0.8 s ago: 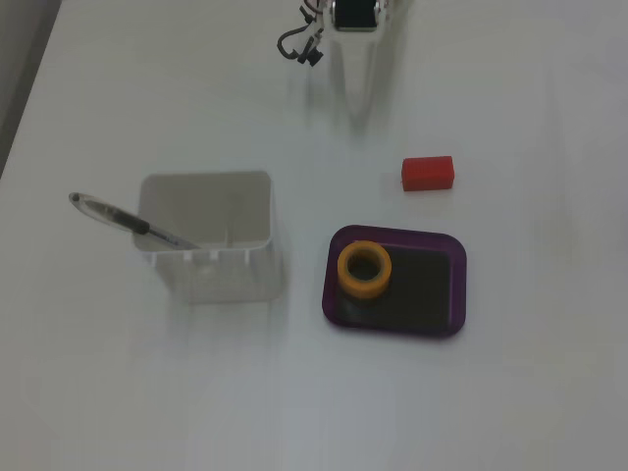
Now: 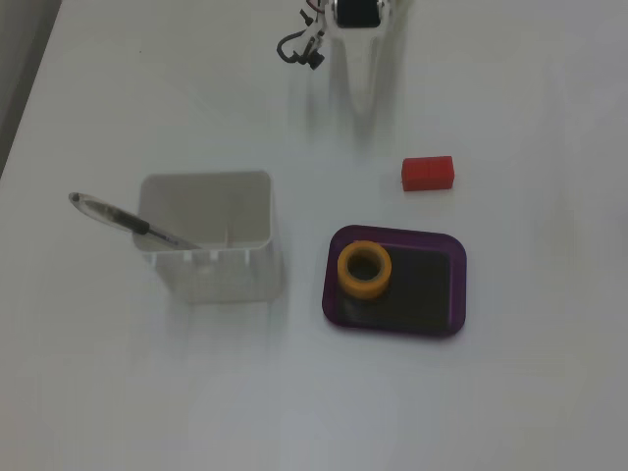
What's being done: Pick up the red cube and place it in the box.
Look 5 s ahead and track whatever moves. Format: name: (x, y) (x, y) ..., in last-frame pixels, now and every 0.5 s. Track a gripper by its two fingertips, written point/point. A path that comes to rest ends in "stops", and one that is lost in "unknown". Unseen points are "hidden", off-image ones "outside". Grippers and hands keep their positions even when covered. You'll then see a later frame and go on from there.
red cube: (428, 174) (428, 174) (428, 174) (428, 175) (428, 172) (435, 169) (438, 210) (441, 252) (425, 274) (431, 268) (429, 269)
gripper: (357, 104)/(357, 104) (364, 90)/(363, 91) (441, 128)/(442, 162) (427, 145)/(425, 185) (414, 158)/(412, 171) (429, 147)/(430, 154) (458, 191)/(463, 195) (442, 251)/(447, 256) (414, 276)/(418, 281) (410, 270)/(413, 276) (416, 234)/(429, 253)

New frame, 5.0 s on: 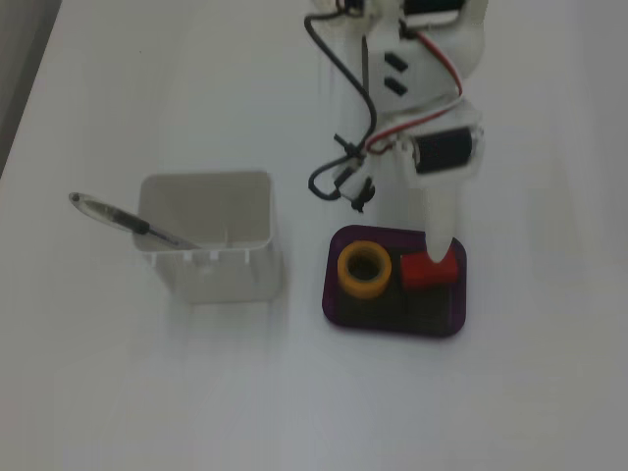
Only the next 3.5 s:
gripper: (416, 234)/(429, 253) (367, 28)/(373, 34) (339, 51)/(333, 56) (343, 84)/(337, 89) (344, 88)/(339, 95) (346, 92)/(345, 93) stops

